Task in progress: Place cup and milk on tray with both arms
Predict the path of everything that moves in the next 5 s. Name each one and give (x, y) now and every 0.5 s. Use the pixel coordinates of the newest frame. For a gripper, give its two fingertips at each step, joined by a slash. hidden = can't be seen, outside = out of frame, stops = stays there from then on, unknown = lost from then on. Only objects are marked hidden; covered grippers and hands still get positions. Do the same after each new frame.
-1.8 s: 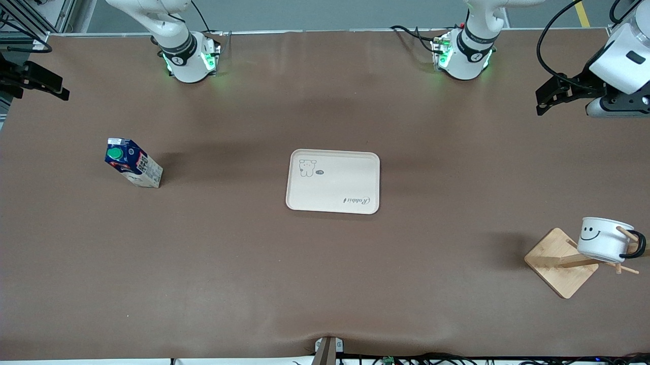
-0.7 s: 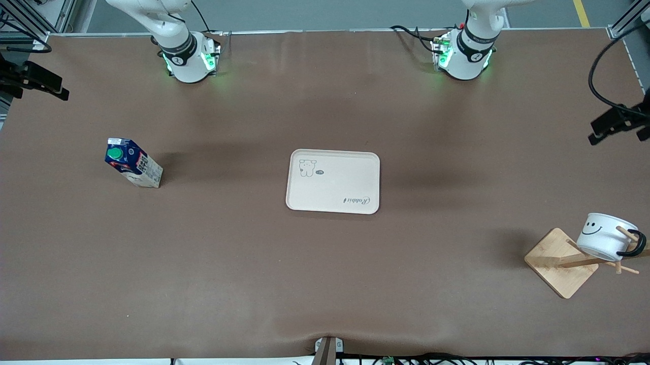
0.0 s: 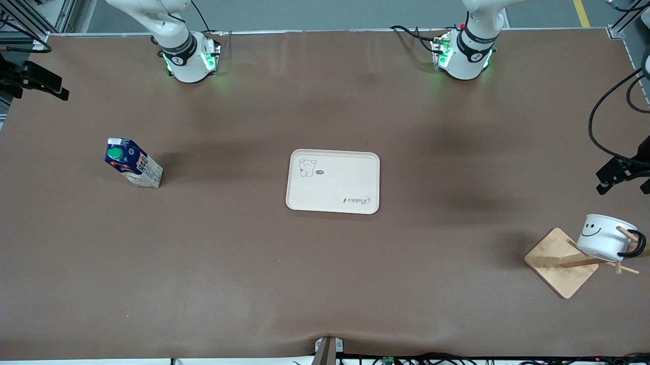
white smiley mug: (607, 237) (607, 237) (607, 238) (607, 238) (607, 237) (606, 236) (595, 225) (550, 217) (472, 201) (418, 188) hidden
robot's left gripper: (602, 192)/(643, 191) (592, 213)/(629, 212) (585, 225)/(610, 223) (582, 227)/(594, 226) (579, 228)/(582, 228) (581, 221)/(584, 221) (575, 208)/(579, 208) (536, 202)/(539, 202) (454, 189)/(457, 189) (380, 164)/(382, 164) (354, 154)/(356, 154)
robot's right gripper: (23, 94)/(66, 96) (23, 94)/(66, 96) (23, 94)/(66, 96) (23, 94)/(66, 96) (23, 94)/(65, 96) (22, 94)/(65, 96) (22, 95)/(65, 96) (25, 97)/(68, 99) (33, 104)/(74, 106) (54, 127)/(92, 129) (67, 139)/(102, 141)

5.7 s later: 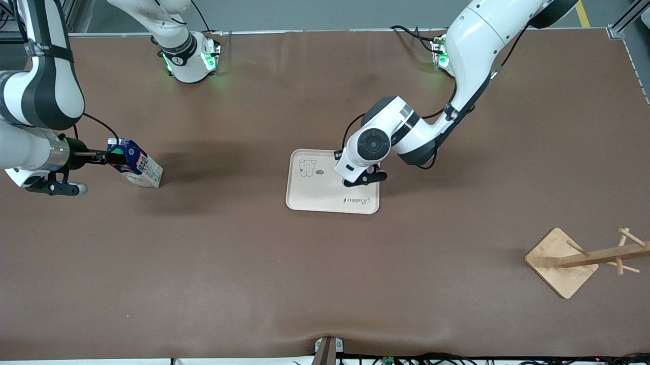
blue and white milk carton: (134, 163) (135, 162) (136, 159) (153, 144) (213, 132) (283, 144) (312, 155) (316, 162) stops
robot's left gripper: (350, 152)/(352, 152) (346, 160)/(363, 157) (364, 176)/(394, 169) (442, 193)/(477, 186) (522, 190)/(562, 187) (544, 172)/(588, 167) (552, 142)/(600, 136) (557, 120)/(605, 116) (545, 110)/(592, 108) stops
robot's right gripper: (92, 157)/(123, 160) (97, 156)/(125, 160) (114, 150)/(135, 153) (127, 134)/(148, 137) (196, 118)/(220, 117) (273, 137)/(295, 136) (299, 148)/(320, 148) (298, 152)/(326, 152) (295, 153)/(325, 153) (289, 151)/(321, 150) (220, 144)/(257, 149)

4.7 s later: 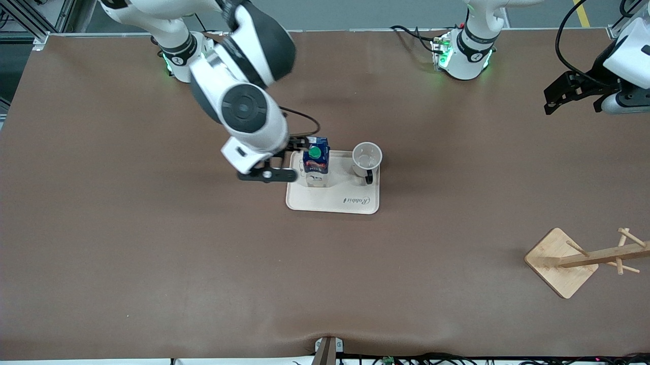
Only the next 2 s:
robot's right gripper: (261, 147)/(295, 148) (180, 141)/(219, 146) (115, 120)/(155, 126) (47, 110)/(88, 114) (38, 107)/(80, 111)

